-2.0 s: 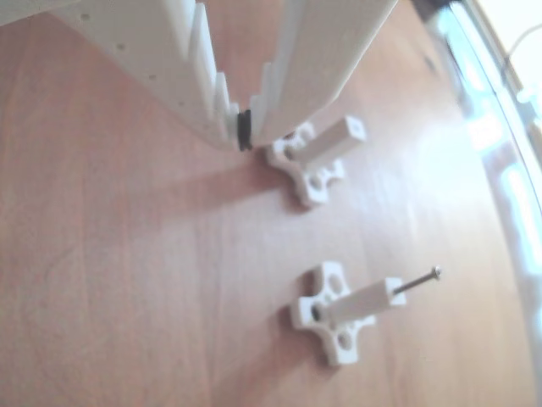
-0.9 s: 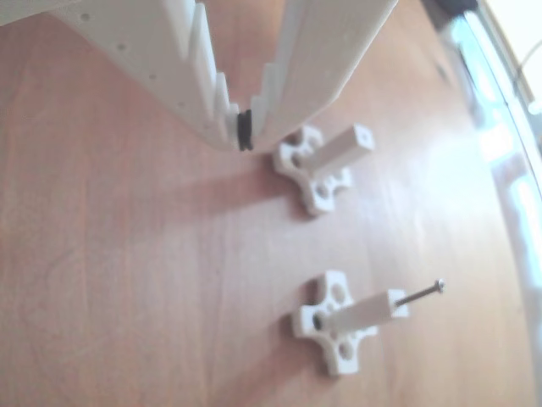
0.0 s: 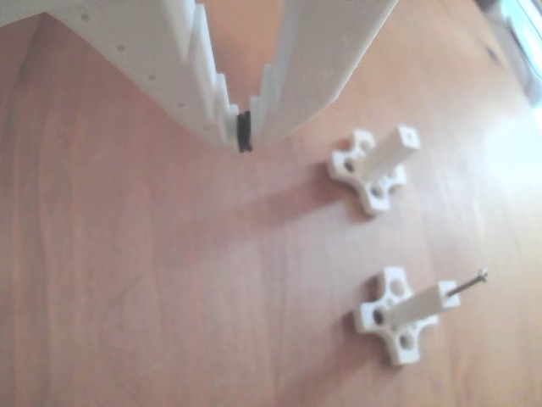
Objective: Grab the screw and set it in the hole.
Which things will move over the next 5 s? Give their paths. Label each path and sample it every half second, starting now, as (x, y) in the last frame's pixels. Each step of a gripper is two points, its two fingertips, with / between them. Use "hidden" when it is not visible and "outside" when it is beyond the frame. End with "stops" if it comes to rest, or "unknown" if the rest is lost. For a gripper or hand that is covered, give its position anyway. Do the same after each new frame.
silver screw: (467, 285) (450, 277) (432, 274) (410, 254) (293, 237) (302, 203) (292, 196) (282, 188) (287, 181) (292, 172) (286, 172)
white gripper: (240, 148)/(250, 147) (240, 149)/(250, 148) (241, 166)/(251, 165) (242, 173)/(252, 171) (240, 152)/(250, 151) (243, 150)/(284, 151) (243, 150)/(296, 151) (243, 149)/(307, 152) (243, 149)/(311, 152) stops

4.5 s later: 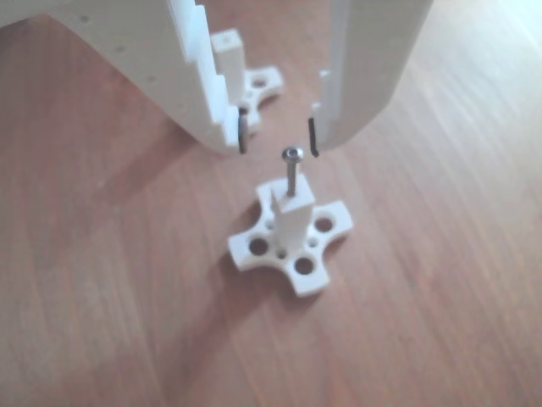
silver screw: (292, 172) (286, 172) (280, 172) (262, 170) (263, 165) (264, 156) (266, 148) (267, 146) (263, 147) (256, 148) (252, 148)
white gripper: (243, 149)/(315, 152) (243, 149)/(315, 152) (243, 149)/(315, 152) (243, 150)/(315, 153) (243, 149)/(315, 152) (243, 149)/(315, 151) (243, 148)/(315, 151) (243, 148)/(314, 151) (243, 149)/(306, 151) (243, 149)/(286, 150) (243, 149)/(263, 149)

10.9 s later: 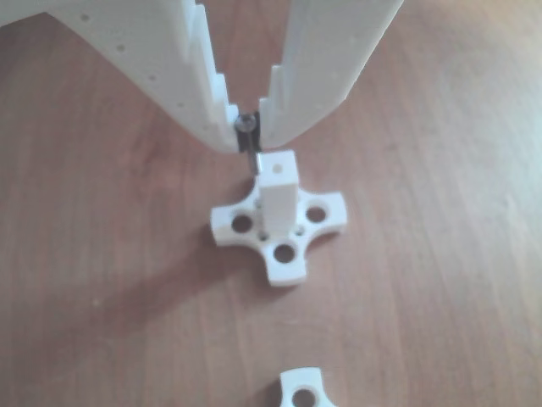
silver screw: (251, 145) (251, 146) (251, 146) (251, 146) (250, 146) (263, 144) (276, 141) (270, 108) (285, 102) (326, 152) (416, 119)
white gripper: (242, 148)/(259, 148) (242, 150)/(259, 149) (242, 149)/(259, 148) (242, 149)/(259, 148) (242, 149)/(259, 148) (243, 149)/(279, 149) (243, 149)/(299, 150) (243, 149)/(312, 150) (243, 149)/(312, 151) (243, 148)/(295, 150) (241, 147)/(261, 147)

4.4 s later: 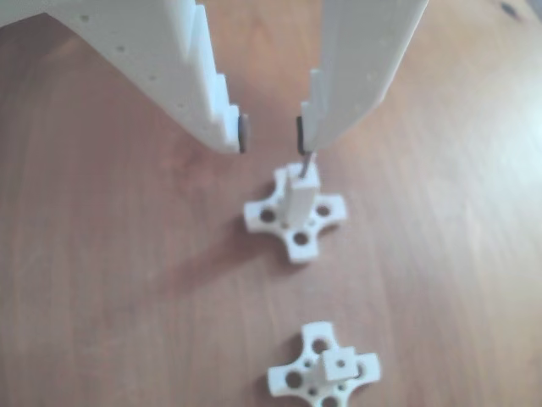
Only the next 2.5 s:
silver screw: (307, 159) (398, 126) (463, 94) (466, 91) (415, 117) (384, 121)
white gripper: (243, 148)/(302, 150) (241, 147)/(268, 147) (240, 147)/(250, 146) stops

